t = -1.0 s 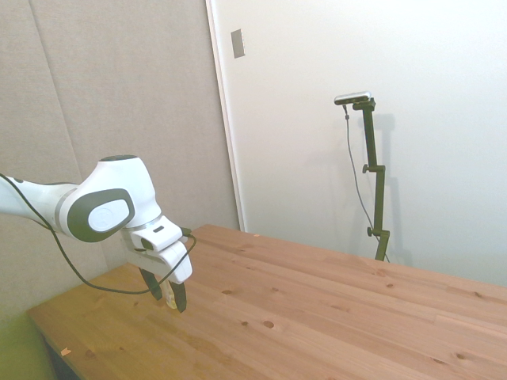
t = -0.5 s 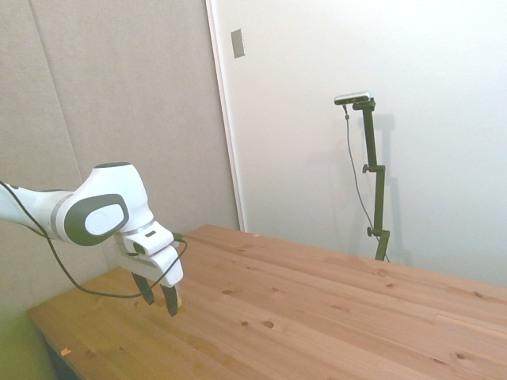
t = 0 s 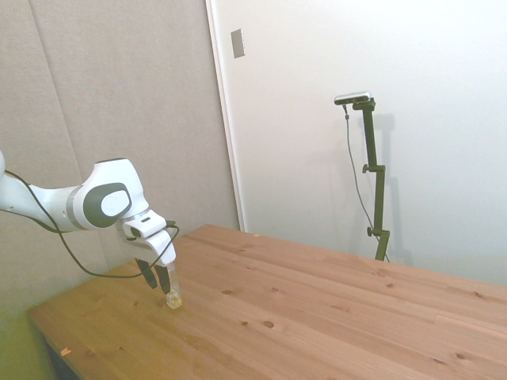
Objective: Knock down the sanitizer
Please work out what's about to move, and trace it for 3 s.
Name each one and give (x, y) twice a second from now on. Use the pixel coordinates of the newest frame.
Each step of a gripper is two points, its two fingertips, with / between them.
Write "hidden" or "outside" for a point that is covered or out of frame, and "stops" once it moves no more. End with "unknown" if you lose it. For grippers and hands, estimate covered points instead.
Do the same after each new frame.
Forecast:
clear sanitizer bottle: (172, 287) (171, 285) (180, 282) (190, 278) (197, 275) stops
gripper: (168, 289)/(155, 283) (165, 281)/(158, 279) (170, 274)/(169, 274) (187, 265)/(187, 265) (199, 258)/(199, 258) (206, 253)/(206, 253) (200, 257)/(197, 256)

